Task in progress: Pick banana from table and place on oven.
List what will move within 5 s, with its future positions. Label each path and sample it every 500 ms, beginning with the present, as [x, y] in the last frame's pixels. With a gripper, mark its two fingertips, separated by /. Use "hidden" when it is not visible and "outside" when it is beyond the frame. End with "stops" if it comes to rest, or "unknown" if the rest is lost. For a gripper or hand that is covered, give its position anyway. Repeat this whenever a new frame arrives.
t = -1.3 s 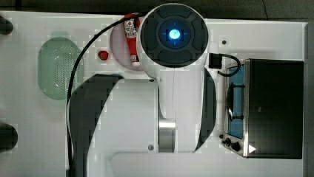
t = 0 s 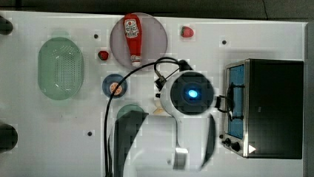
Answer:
peeled toy banana: [164, 105] [164, 105] [164, 105] hidden hidden hidden [202, 90] [253, 92] hidden hidden hidden
gripper: [181, 111]/[164, 89] [174, 110]/[159, 93] [174, 111]/[162, 96] [169, 111]/[161, 102] [168, 100]/[162, 94] [172, 107]/[165, 99] [195, 104]/[186, 92] [256, 106]/[247, 94] [288, 129]/[280, 122] [295, 120]/[273, 104] [286, 114]/[260, 98]

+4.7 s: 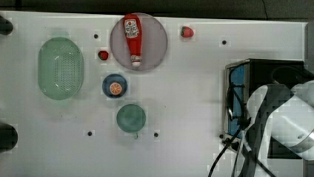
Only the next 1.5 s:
gripper: [290, 111]/[267, 95] [278, 116]/[252, 97] [204, 97]/[178, 72] [166, 109]/[141, 86]

